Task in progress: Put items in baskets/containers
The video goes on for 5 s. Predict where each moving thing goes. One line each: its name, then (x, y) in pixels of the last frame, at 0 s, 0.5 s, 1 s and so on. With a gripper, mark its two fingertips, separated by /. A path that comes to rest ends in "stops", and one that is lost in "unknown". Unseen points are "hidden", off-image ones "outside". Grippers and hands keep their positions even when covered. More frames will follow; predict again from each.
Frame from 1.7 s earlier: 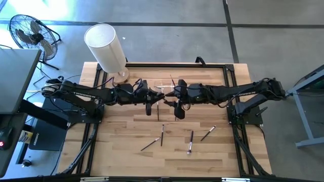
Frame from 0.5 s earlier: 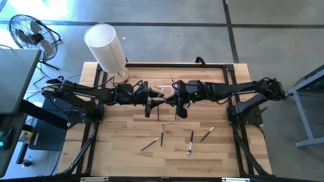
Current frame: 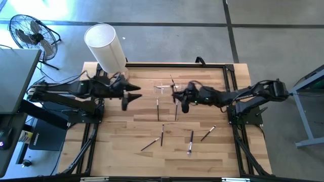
large round-headed makeup brush: (174, 95) (169, 89) (166, 84) stops
medium black makeup brush: (208, 133) (208, 133) (208, 133) (208, 133) (208, 133) (208, 133) (208, 133) (208, 133) (212, 133) (204, 120) (192, 103)
robot's left gripper: (141, 88)/(142, 95) (137, 91)/(138, 97) (135, 92)/(137, 98) (134, 92)/(136, 99) (136, 92)/(138, 99) (139, 94)/(141, 101) (139, 95)/(141, 101) (139, 96)/(141, 102) (140, 96)/(141, 102) (140, 97)/(141, 103) (141, 94)/(143, 101)
robot's right gripper: (172, 94)/(172, 93) (164, 79)/(164, 78) (161, 78)/(163, 76) (166, 79)/(168, 77) (194, 110)/(194, 110) (214, 128)/(214, 128) (214, 126)/(217, 127) (213, 126)/(216, 127) (211, 122)/(211, 122) (201, 121)/(201, 121) (185, 111)/(185, 111)

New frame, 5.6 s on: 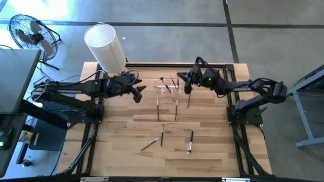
robot's left gripper: (142, 81)/(146, 86) (145, 81)/(149, 86) (144, 81)/(149, 86) (145, 90)/(149, 95) (149, 103)/(154, 105) (153, 101)/(159, 102) (155, 96)/(161, 98) (155, 99)/(161, 100) (156, 98)/(161, 99) (156, 98)/(160, 98) (158, 100)/(159, 100)
robot's right gripper: (177, 74)/(177, 74) (175, 74)/(175, 74) (177, 75)/(178, 74) (192, 97)/(192, 97) (202, 105)/(202, 105) (203, 109)/(203, 109) (200, 109)/(201, 109) stops

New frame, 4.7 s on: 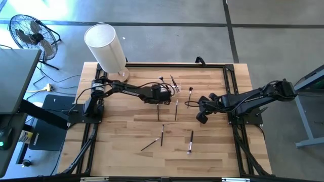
thin black makeup brush: (158, 109) (157, 110) (163, 117) (160, 101) (158, 84) (154, 77) (156, 78) (156, 81) stops
robot's left gripper: (157, 98)/(160, 99) (159, 102)/(159, 102) (168, 107)/(168, 107) (175, 87)/(175, 87) (161, 72)/(161, 72) (154, 66)/(154, 66) (158, 69)/(158, 69) (159, 72)/(159, 72) (158, 73)/(159, 74) (156, 66)/(157, 68) (153, 100)/(153, 100)
robot's right gripper: (200, 109)/(200, 109) (199, 109)/(199, 109) (198, 109)/(198, 109) (198, 109)/(198, 109) (197, 108)/(197, 108) (190, 101)/(190, 101) (189, 96)/(189, 96) (189, 96)/(189, 96) (189, 96)/(189, 96) (189, 101)/(189, 101) (189, 100)/(189, 100)

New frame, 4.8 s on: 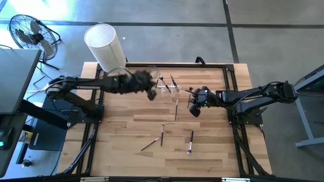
thick makeup brush with silver ferrule: (191, 143) (191, 143) (191, 143) (191, 143) (191, 143) (194, 138) (188, 115) (178, 92) (169, 83) stops
robot's left gripper: (156, 84)/(156, 84) (146, 115)/(146, 115) (137, 124)/(137, 124) (140, 128)/(140, 128) (139, 131)/(139, 131) (139, 131)/(139, 131) (146, 130)/(146, 130) (152, 117)/(152, 117) (155, 109)/(155, 109) (155, 109)/(155, 109) (155, 106)/(155, 107)
robot's right gripper: (189, 101)/(189, 101) (188, 109)/(188, 109) (189, 127)/(189, 127) (193, 146)/(189, 144) (191, 154)/(188, 153) (190, 144)/(190, 144) (189, 124)/(189, 124) (181, 82)/(181, 82) (165, 75)/(165, 75) (166, 78)/(167, 75) (175, 83)/(175, 81)

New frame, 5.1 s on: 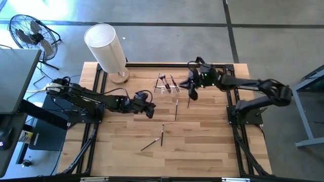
slim black makeup brush: (150, 144) (150, 144) (150, 144) (150, 144) (150, 144) (150, 144) (150, 144) (150, 144) (150, 144) (150, 144) (140, 147)
robot's left gripper: (154, 105)/(156, 106) (157, 105)/(159, 107) (160, 112)/(163, 113) (165, 120)/(168, 121) (164, 124)/(166, 125) (163, 126)/(166, 127) (161, 125)/(163, 125) (158, 126)/(161, 126) (159, 130)/(162, 130) (160, 130)/(162, 130) (169, 126)/(169, 126)
robot's right gripper: (179, 86)/(179, 85) (200, 102)/(200, 102) (203, 105)/(203, 105) (205, 105)/(205, 105) (204, 105)/(204, 105) (203, 105)/(203, 105) stops

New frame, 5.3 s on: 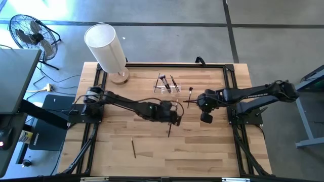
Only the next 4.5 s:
slim dark-tipped makeup brush: (171, 126) (179, 114) (184, 112) (188, 110) (188, 109) (187, 106) (185, 97) (176, 85) stops
slim black makeup brush: (133, 148) (124, 150) (118, 152) (114, 153) stops
robot's left gripper: (173, 116)/(173, 116) (179, 101)/(179, 101) (187, 102)/(187, 102) (190, 101)/(190, 101) (190, 101)/(190, 101) (187, 100)/(189, 102) (172, 94)/(174, 97) (162, 102)/(162, 102) (146, 99)/(146, 99) (146, 96)/(146, 96)
robot's right gripper: (200, 109)/(200, 109) (186, 113)/(186, 112) (187, 113)/(186, 110) (187, 110)/(185, 107) (186, 108)/(186, 107) (186, 110)/(186, 109) (185, 97)/(185, 97) (172, 79)/(172, 79) (173, 74)/(173, 73) (172, 79)/(174, 77)

